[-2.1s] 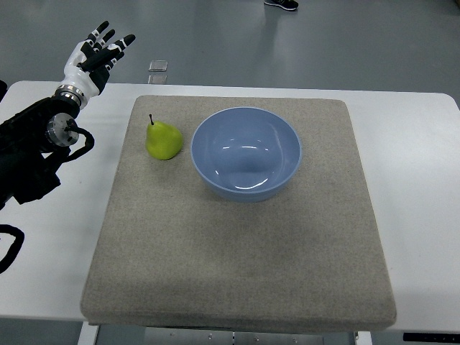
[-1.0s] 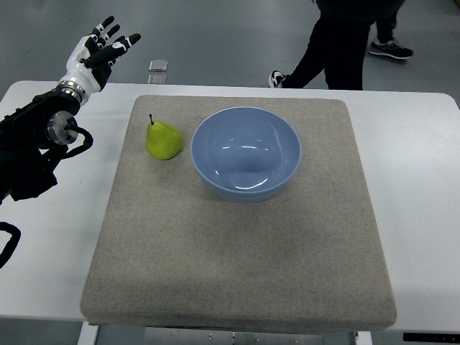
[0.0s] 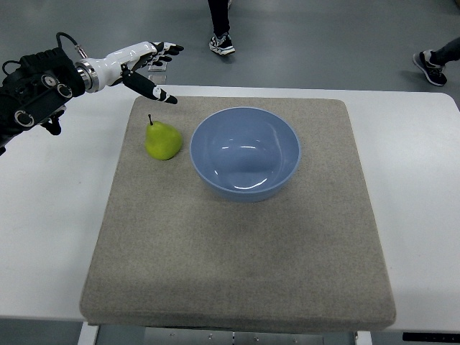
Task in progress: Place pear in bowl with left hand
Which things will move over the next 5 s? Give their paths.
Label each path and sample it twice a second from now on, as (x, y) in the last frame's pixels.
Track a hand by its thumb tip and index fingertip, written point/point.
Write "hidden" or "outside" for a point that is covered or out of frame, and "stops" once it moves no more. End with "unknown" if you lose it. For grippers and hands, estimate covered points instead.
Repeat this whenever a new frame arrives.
green pear: (164, 140) (164, 140) (164, 140) (164, 140) (163, 140) (162, 140) (160, 140) (165, 123) (187, 94) (231, 96) (253, 115)
white and black robot hand: (175, 101)/(183, 48) (149, 130)/(186, 87) (149, 137)/(191, 100) (152, 149)/(194, 116) (148, 155)/(190, 126) (147, 158)/(185, 132) (150, 159)/(182, 136) (157, 143)/(188, 117) (180, 117)/(212, 85) (223, 121)/(259, 87) (244, 139)/(282, 107)

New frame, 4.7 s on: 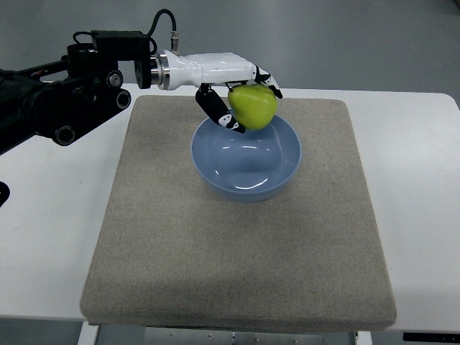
green pear: (252, 106) (254, 121) (256, 135) (257, 148) (257, 158) (257, 165) stops
white and black robot hand: (244, 131)/(281, 97) (245, 145)/(282, 113) (246, 158)/(283, 128) (247, 165)/(285, 134) (247, 159)/(288, 123) (243, 142)/(285, 98) (218, 85)/(238, 26) (204, 70)/(201, 9) (182, 49)/(159, 13) (155, 34)/(127, 21) (144, 32)/(119, 23)

